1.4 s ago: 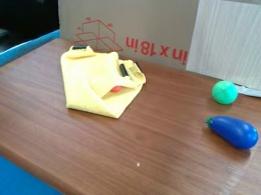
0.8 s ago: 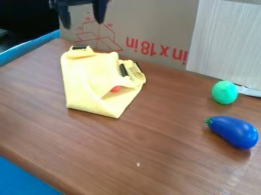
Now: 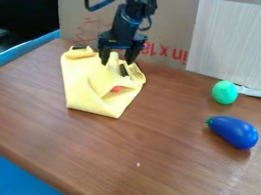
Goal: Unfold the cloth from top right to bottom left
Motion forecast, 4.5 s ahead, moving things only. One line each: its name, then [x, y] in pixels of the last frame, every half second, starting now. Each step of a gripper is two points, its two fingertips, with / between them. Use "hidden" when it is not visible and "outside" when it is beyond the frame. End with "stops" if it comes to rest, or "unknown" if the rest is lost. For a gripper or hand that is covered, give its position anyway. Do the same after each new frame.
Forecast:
yellow cloth: [100, 82] [100, 82] [102, 82] [106, 83] [103, 82] [94, 80] [84, 80] [78, 80] [71, 79] [59, 80]
red toy sausage: [108, 76] [108, 76] [111, 76] [112, 75] [110, 74] [111, 74] [113, 74] [113, 74] [108, 75] [97, 77]
black robot gripper: [104, 65]/[129, 64] [103, 73]/[127, 75] [105, 77]/[125, 77] [108, 71]/[118, 69] [91, 67]/[98, 65] [61, 59]/[69, 57] [30, 64]/[39, 62] [16, 79]/[25, 78] [4, 78]/[16, 77] [0, 76]/[4, 74]

